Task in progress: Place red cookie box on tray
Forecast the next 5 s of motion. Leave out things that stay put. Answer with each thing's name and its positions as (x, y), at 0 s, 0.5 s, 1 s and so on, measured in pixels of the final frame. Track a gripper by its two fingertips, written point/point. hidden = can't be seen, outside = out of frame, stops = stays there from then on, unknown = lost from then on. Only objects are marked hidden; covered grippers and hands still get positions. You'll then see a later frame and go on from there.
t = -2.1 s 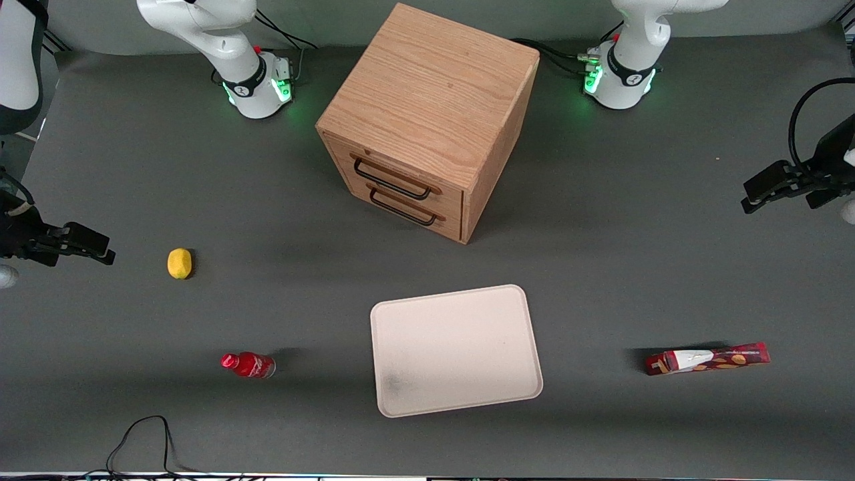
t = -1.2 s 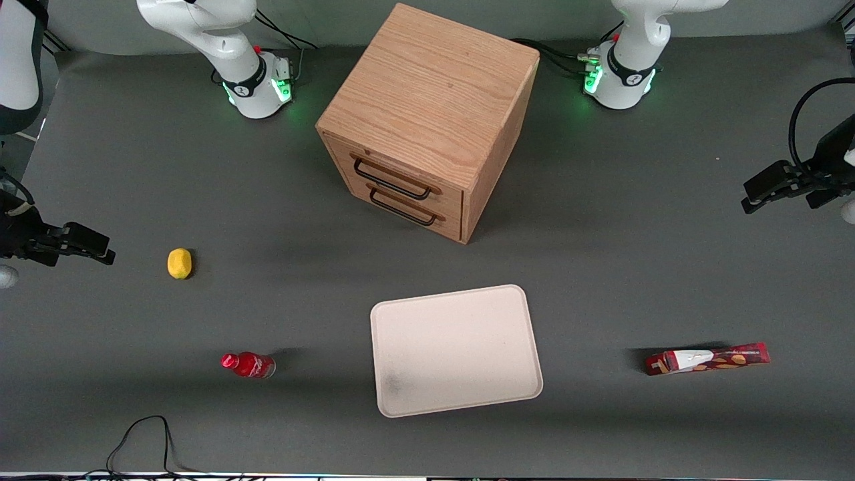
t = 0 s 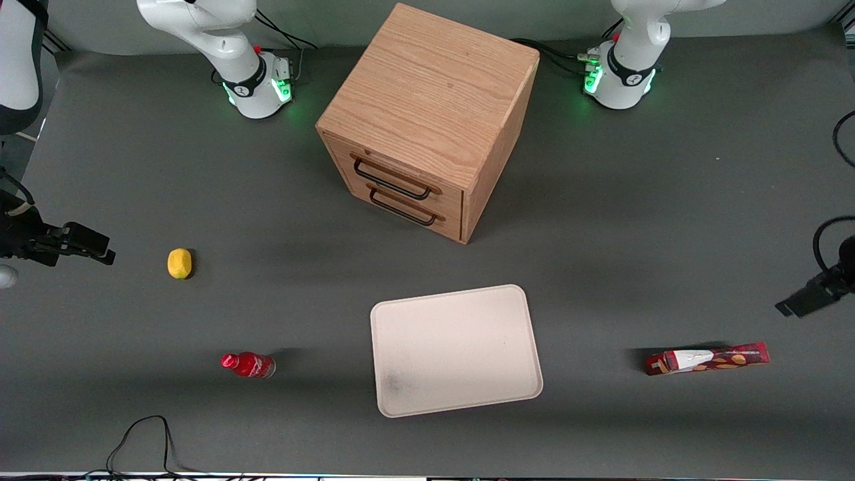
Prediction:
red cookie box: (707, 358) (707, 358) (707, 358) (707, 358) (707, 358) (707, 358) (706, 360) (705, 365) (708, 365) (733, 340) (759, 315)
gripper: (781, 310)/(820, 282) (802, 352)/(808, 302) (828, 367)/(807, 312) (800, 364)/(781, 312) (755, 373)/(741, 327) (733, 384)/(720, 342) (723, 385)/(710, 345) (716, 373)/(712, 358) (716, 365)/(716, 363) (753, 345)/(753, 343) (783, 309)/(783, 307)

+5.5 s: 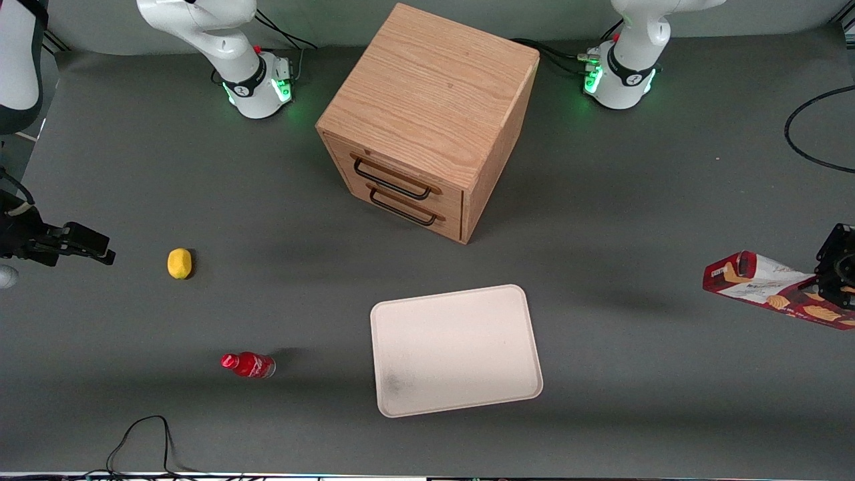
red cookie box: (783, 291) (708, 282) (634, 273) (588, 284) (550, 301) (518, 318) (516, 333) stops
gripper: (803, 289)/(803, 287) (744, 281)/(745, 280) (629, 272)/(631, 271) (565, 259)/(567, 259) (536, 281)/(537, 280) (517, 315)/(519, 315) (513, 332)/(515, 332) (517, 334)/(519, 334) (517, 339)/(522, 339) (505, 344)/(538, 337) (539, 323)/(583, 311)

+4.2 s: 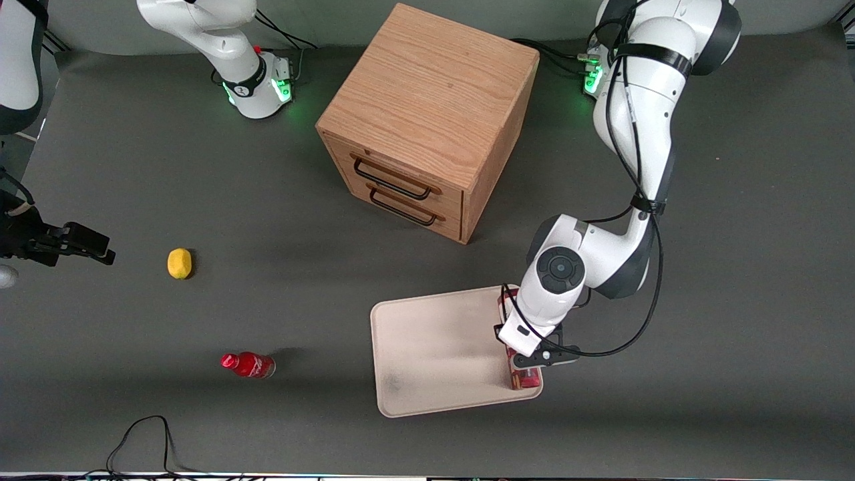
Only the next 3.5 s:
gripper: (513, 341)/(527, 339) (506, 343)/(544, 334) (573, 309)/(622, 297) (694, 257)/(756, 256) (751, 232)/(817, 231) (741, 214)/(804, 213) (746, 204)/(806, 203) (736, 194)/(795, 194)

